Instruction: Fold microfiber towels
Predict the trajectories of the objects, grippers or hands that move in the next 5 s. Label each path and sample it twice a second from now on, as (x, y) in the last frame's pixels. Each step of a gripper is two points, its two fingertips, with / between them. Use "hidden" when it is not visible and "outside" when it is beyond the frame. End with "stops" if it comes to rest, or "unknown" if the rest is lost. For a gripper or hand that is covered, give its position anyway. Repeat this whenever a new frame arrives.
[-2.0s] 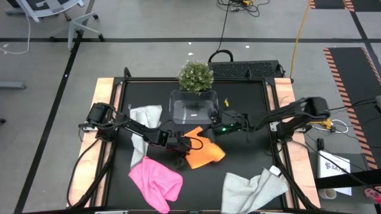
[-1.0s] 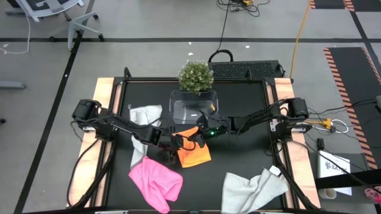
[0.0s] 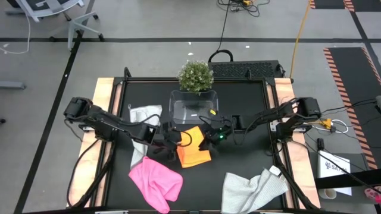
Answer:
robot's right gripper: (199, 150)/(199, 147) (199, 152)/(199, 152) (198, 153)/(198, 153) (199, 159)/(199, 159) (204, 169)/(204, 169) (192, 154)/(192, 154) (190, 157)/(190, 157) (198, 165)/(198, 165) (190, 159)/(190, 159) (184, 162)/(184, 162) (188, 169)/(188, 169)

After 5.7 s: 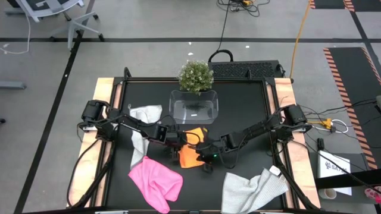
orange microfiber towel: (193, 148) (193, 148) (193, 150) (194, 153) (194, 156) (195, 156) (195, 155) (195, 155) (197, 157) (199, 158) (200, 159)
robot's left gripper: (182, 144)/(182, 147) (182, 144)/(182, 147) (182, 144)/(182, 148) (182, 145)/(183, 148) (181, 159)/(182, 162) (194, 155)/(195, 158) (185, 147)/(186, 151) (186, 151)/(187, 154) (187, 152)/(188, 155) (187, 153)/(188, 156) (187, 160)/(188, 162)
robot's right gripper: (196, 160)/(196, 160) (201, 158)/(201, 158) (200, 160)/(200, 160) (203, 160)/(203, 160) (209, 158)/(209, 158) (205, 154)/(205, 154) (204, 161)/(204, 161) (200, 168)/(200, 168) (211, 179)/(211, 179) (209, 166)/(209, 166) (213, 155)/(213, 155)

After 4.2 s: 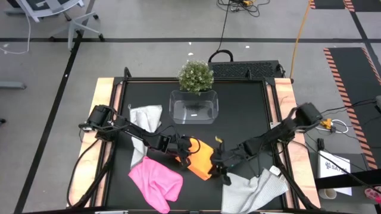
robot's left gripper: (187, 152)/(188, 155) (187, 154)/(189, 156) (188, 165)/(190, 167) (191, 160)/(192, 162) (186, 152)/(187, 156) (185, 154)/(185, 158) (184, 153)/(184, 157) (184, 150)/(184, 153) (184, 148)/(185, 151) (184, 144)/(184, 147) (184, 141)/(185, 144)
robot's right gripper: (208, 174)/(208, 174) (209, 162)/(209, 162) (211, 152)/(211, 152) (210, 155)/(210, 154) (213, 149)/(214, 143) (213, 146)/(214, 140) (213, 146)/(214, 140) (213, 149)/(214, 143) stops

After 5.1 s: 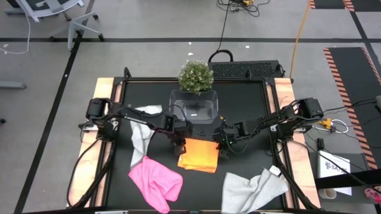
orange microfiber towel: (199, 155) (199, 155) (199, 155) (199, 155) (199, 156) (199, 157) (199, 157) (199, 157) (198, 155) (195, 143) (193, 122)
robot's left gripper: (185, 141)/(185, 144) (186, 139)/(186, 142) (186, 137)/(185, 140) (186, 138)/(186, 142) (188, 137)/(189, 140) (186, 143)/(186, 146) (185, 142)/(185, 146) (185, 143)/(185, 144) (185, 139)/(185, 139) (186, 129)/(186, 129) (183, 108)/(183, 108)
robot's right gripper: (216, 149)/(217, 144) (216, 149)/(217, 144) (216, 149)/(217, 144) (216, 149)/(217, 145) (216, 149)/(217, 145) (216, 149)/(217, 145) (216, 149)/(217, 145) (217, 148)/(217, 146) (215, 146)/(215, 146) (212, 138)/(212, 138) (207, 117)/(207, 117)

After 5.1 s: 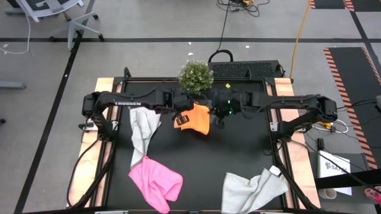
orange microfiber towel: (193, 117) (194, 106) (195, 106) (196, 105) (196, 105) (197, 105) (197, 105) (198, 105) (198, 106) (199, 109) (200, 114)
clear plastic container: (194, 106) (194, 106) (194, 106) (193, 106) (193, 106) (193, 106) (194, 106) (194, 106) (195, 107) (196, 110) (196, 114)
robot's left gripper: (182, 104)/(182, 104) (179, 91)/(179, 91) (181, 92)/(181, 92) (179, 95)/(179, 95) (179, 99)/(179, 99) (180, 94)/(181, 96) (178, 96)/(180, 100) (170, 95)/(172, 98) (152, 91)/(155, 94) stops
robot's right gripper: (208, 111)/(208, 111) (212, 96)/(212, 96) (214, 96)/(214, 96) (213, 99)/(213, 99) (212, 100)/(212, 100) (213, 97)/(214, 95) (210, 99)/(212, 95) (199, 102)/(199, 102) (200, 109)/(200, 109) (199, 114)/(199, 114) (198, 125)/(198, 125)

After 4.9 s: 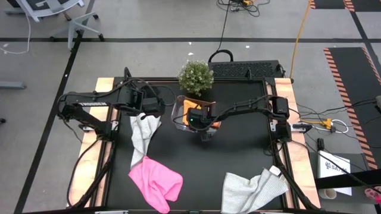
robot's left gripper: (152, 92)/(155, 95) (152, 94)/(155, 97) (162, 94)/(165, 98) (191, 105)/(192, 108) (198, 111)/(198, 111) (196, 116)/(196, 116) (195, 120)/(195, 120) (192, 107)/(192, 107) (178, 105)/(179, 107) (179, 101)/(180, 103) (184, 95)/(185, 97)
robot's right gripper: (198, 127)/(198, 127) (200, 116)/(200, 116) (200, 109)/(200, 109) (213, 99)/(213, 99) (217, 99)/(217, 99) (216, 102)/(216, 102) (215, 107)/(215, 107) (214, 103)/(214, 103) (212, 103)/(213, 99) (213, 101)/(213, 96) (215, 100)/(215, 96)

